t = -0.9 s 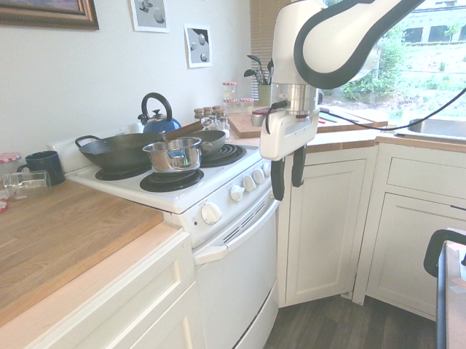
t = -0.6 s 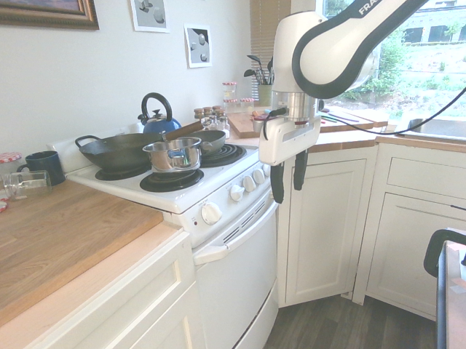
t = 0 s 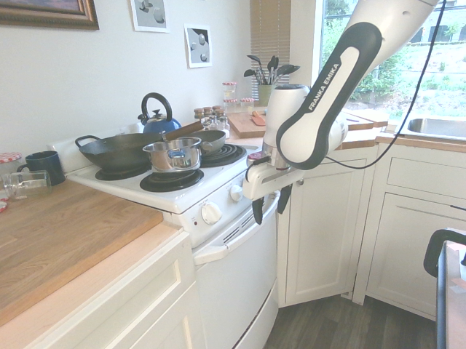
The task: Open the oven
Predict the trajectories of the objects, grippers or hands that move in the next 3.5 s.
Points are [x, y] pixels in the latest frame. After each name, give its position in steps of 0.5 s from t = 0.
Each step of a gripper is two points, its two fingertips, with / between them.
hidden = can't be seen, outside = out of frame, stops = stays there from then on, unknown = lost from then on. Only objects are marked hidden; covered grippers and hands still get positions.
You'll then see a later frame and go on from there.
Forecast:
white oven door: [237, 273] [237, 273] [237, 273] [237, 273] [237, 273] [242, 274] [257, 278] [266, 280]
robot gripper: [259, 224]/[280, 214] [244, 228]/[263, 217] [241, 231]/[258, 220] [242, 228]/[260, 217] [241, 230]/[259, 218] [257, 239]/[272, 226] [304, 248]/[313, 233] [332, 254]/[338, 238]

